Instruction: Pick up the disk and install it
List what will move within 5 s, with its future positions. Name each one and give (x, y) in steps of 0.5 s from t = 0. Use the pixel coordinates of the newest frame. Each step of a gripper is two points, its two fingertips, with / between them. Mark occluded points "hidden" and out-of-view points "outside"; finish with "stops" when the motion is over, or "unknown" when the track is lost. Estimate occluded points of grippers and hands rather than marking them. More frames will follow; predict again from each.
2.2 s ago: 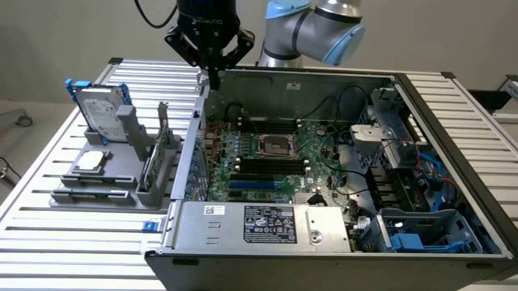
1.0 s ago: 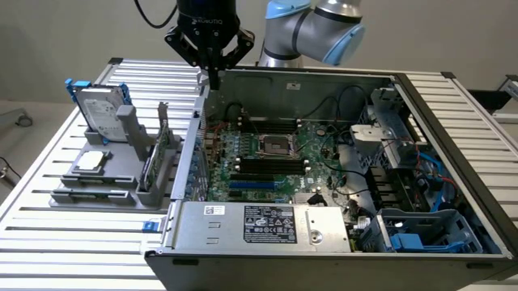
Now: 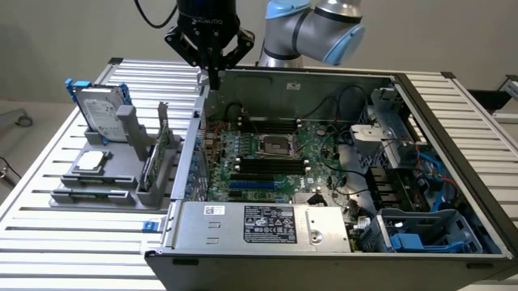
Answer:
gripper: (218, 91)/(217, 91) (218, 91)/(217, 91) (218, 91)/(217, 91) (218, 91)/(217, 91) (218, 91)/(217, 91) (218, 91)/(217, 91) (210, 88)/(210, 88) (198, 83)/(198, 83) (186, 81)/(185, 81) (173, 80)/(173, 80) (161, 79)/(161, 79)

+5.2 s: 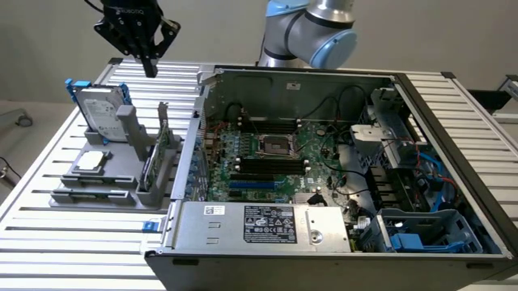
gripper: (156, 79)/(156, 79) (144, 79)/(144, 79) (132, 78)/(132, 78) (121, 77)/(120, 76) (110, 74)/(109, 74) (99, 72)/(99, 71) (88, 69)/(88, 69) (82, 68)/(82, 68) stops

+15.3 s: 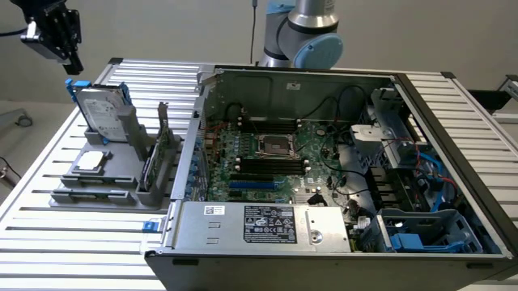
gripper: (79, 75)/(78, 77) (81, 72)/(76, 80) (82, 71)/(75, 81) (82, 71)/(75, 81) (82, 71)/(75, 81) (82, 71)/(75, 80) (84, 75)/(77, 84) (86, 79)/(79, 88) (87, 82)/(81, 92) (89, 86)/(83, 95) (90, 89)/(84, 99)

